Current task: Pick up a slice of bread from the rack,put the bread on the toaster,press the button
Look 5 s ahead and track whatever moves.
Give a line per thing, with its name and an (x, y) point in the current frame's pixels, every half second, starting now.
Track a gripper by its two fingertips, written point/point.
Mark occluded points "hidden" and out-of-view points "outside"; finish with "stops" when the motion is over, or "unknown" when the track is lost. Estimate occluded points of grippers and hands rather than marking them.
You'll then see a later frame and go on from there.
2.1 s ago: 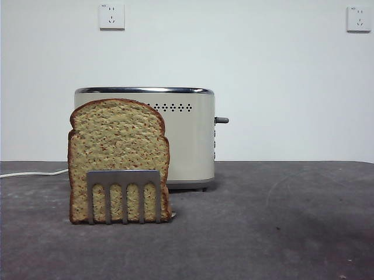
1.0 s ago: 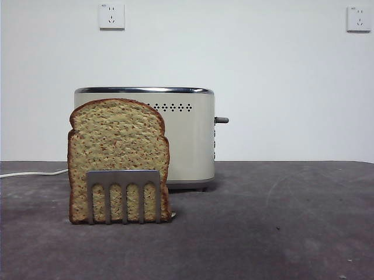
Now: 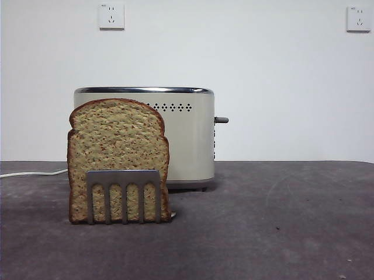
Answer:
slice of bread: (119, 162) (119, 162) (119, 162) (120, 156) (127, 87) (134, 18) (137, 48) (141, 73) (138, 94) (137, 100) (137, 100)
left gripper: outside (65, 14)/(70, 11) (117, 105)/(127, 99) (124, 121)/(126, 118) (129, 92)/(131, 89) outside (139, 26)/(140, 23) (144, 53)/(145, 51) (148, 58)/(150, 56) outside outside
right gripper: outside outside outside outside outside outside outside outside outside (264, 30)/(265, 28) (247, 60)/(249, 58)

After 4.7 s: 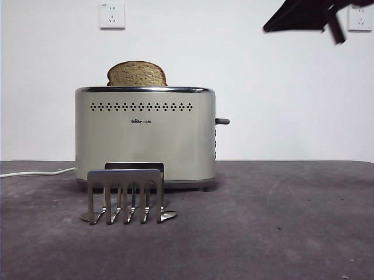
slice of bread: (137, 100) (137, 100) (137, 100) (137, 109) (137, 123) (137, 123) (137, 111) (137, 98) stops
grey toaster lever: (222, 121) (222, 121) (222, 122) (222, 131) (222, 146) (222, 145) (222, 133) (221, 120) stops
right gripper: (264, 30)/(265, 28) (240, 73)/(241, 71) (224, 107)/(225, 105) (220, 127)/(221, 125) (220, 141)/(221, 139) (221, 140)/(222, 138) (239, 86)/(240, 84) (258, 23)/(259, 21) outside outside outside

